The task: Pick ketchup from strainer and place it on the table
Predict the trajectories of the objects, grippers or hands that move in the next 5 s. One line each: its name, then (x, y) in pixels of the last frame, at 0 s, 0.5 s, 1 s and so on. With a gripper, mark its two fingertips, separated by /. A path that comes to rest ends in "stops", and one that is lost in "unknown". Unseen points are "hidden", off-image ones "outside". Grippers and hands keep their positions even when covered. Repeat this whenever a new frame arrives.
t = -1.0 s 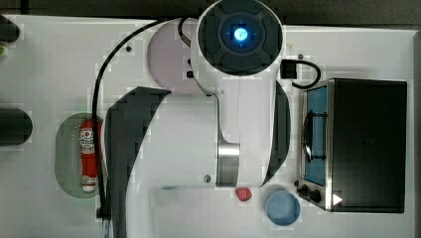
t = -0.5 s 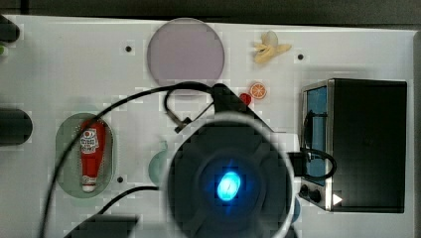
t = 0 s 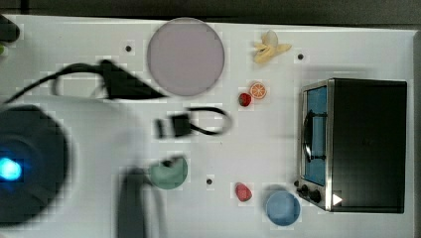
red ketchup bottle: hidden (91, 154) (91, 154) (91, 154) (91, 154) (91, 154) (90, 154) (84, 152) (75, 147) (109, 131) (172, 112)
gripper: (164, 140)/(122, 115) (93, 152)/(52, 143) (58, 170)/(19, 170) (81, 161)/(48, 164) (100, 157)/(70, 157) (104, 157)/(75, 156) (96, 159)/(78, 159) (90, 158)/(69, 156) (76, 158)/(52, 155) (112, 141)/(88, 139) (186, 107)/(161, 104)

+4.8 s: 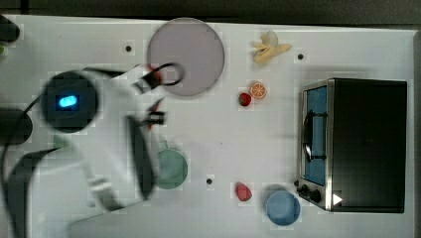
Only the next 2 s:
red ketchup bottle: (146, 110) (211, 115) (244, 125) (236, 133) hidden
gripper: (154, 119)/(128, 116) (235, 109)/(210, 104) (255, 134)/(233, 127) (236, 142)/(215, 136) (235, 144)/(207, 138)

